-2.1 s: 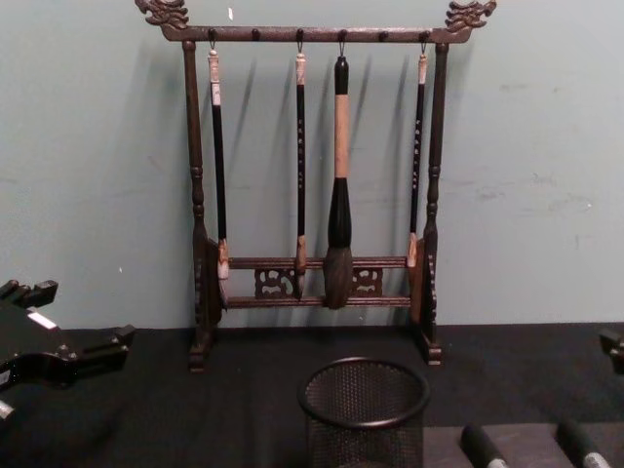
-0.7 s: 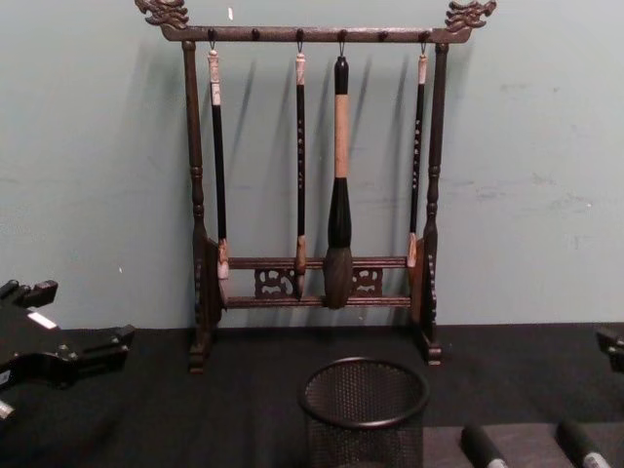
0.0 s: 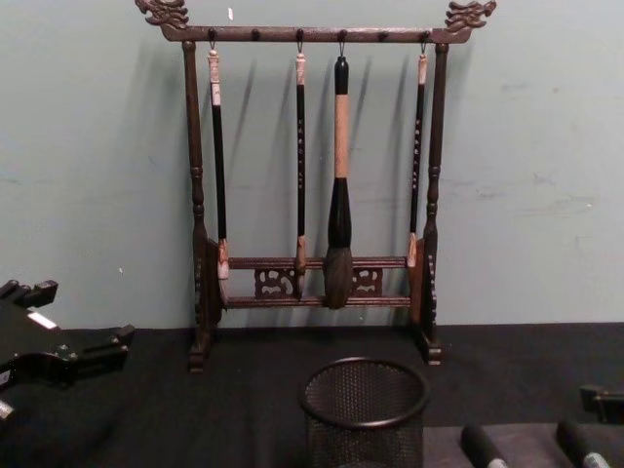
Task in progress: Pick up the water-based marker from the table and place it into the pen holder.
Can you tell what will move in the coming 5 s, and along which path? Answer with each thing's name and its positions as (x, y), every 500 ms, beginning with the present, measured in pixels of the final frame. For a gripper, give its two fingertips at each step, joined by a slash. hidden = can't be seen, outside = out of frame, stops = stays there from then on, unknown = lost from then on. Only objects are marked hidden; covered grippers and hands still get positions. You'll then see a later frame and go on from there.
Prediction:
silver marker with black cap: (586, 449) (586, 449) (586, 449) (586, 449) (586, 449) (586, 449) (586, 449) (576, 451) (568, 391) (565, 289) (516, 249)
robot's right gripper: (591, 398)/outside (578, 441)/outside outside outside outside outside outside outside (591, 433)/(606, 428) (569, 281)/(584, 276) (518, 236)/(531, 231)

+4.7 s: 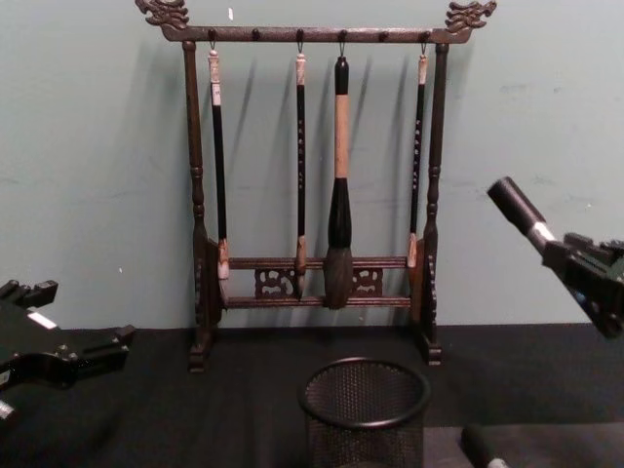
silver marker with black cap: (555, 257) (491, 244) (427, 235) (369, 248) (336, 270) (329, 310) (329, 335) (332, 370) (345, 408) stops
robot's right gripper: (552, 251)/(566, 246) (494, 229)/(506, 224) (422, 230)/(433, 224) (368, 245)/(378, 238) (336, 265)/(347, 259) (328, 310)/(339, 304) (327, 332)/(339, 325) (327, 334)/(339, 326) (310, 339)/(349, 316) (302, 345)/(358, 311) (323, 314)/(379, 285)

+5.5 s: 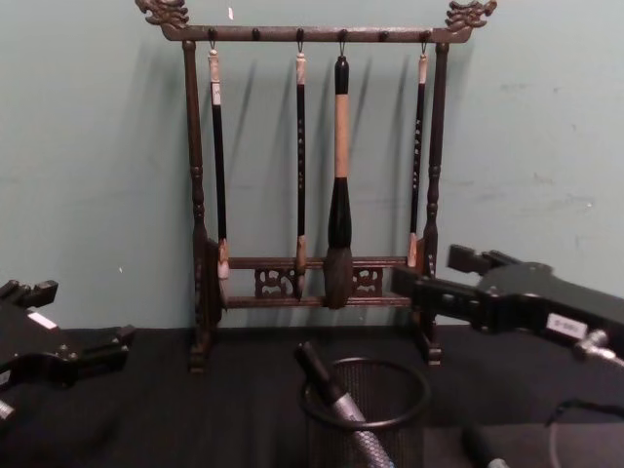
silver marker with black cap: (486, 451) (486, 451) (486, 451) (486, 451) (486, 451) (485, 451) (484, 452) (483, 452) (483, 449) (488, 431) (494, 413)
robot's right gripper: (398, 278)/(454, 255) (461, 328)/(518, 303) (472, 396)/(529, 366) (474, 448)/(530, 409) outside/(529, 438) outside/(527, 453) outside/(526, 457) outside/(522, 460) outside outside (488, 459)/(500, 450)

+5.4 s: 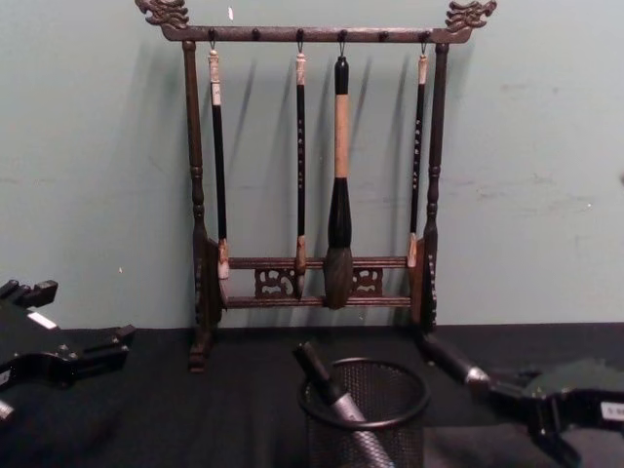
silver marker with black cap: (498, 399) (490, 333) (472, 282) (424, 274) (375, 280) (348, 298) (337, 317) (336, 329) (341, 351) (347, 375) (353, 400)
robot's right gripper: (479, 391)/(492, 384) (478, 311)/(490, 306) (461, 265)/(474, 261) (410, 251)/(422, 248) (356, 263)/(368, 258) (333, 285)/(345, 280) (321, 306)/(333, 302) (322, 310)/(334, 306) (307, 313)/(342, 300) (297, 318)/(353, 298) (310, 298)/(365, 280)

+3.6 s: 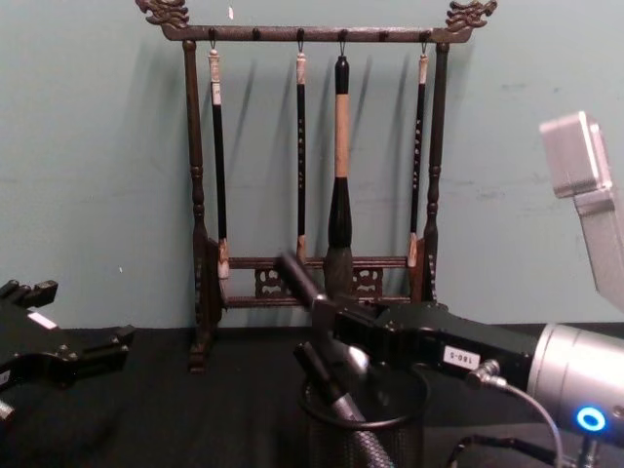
silver marker with black cap: (336, 331) (342, 356) (348, 380) (353, 400) stops
robot's right gripper: (321, 310)/(334, 306) (305, 314)/(344, 300) (297, 318)/(353, 298) (324, 287)/(380, 271) (417, 255)/(476, 241) (495, 281)/(558, 265) (511, 332)/(577, 310) (511, 360)/(576, 337) stops

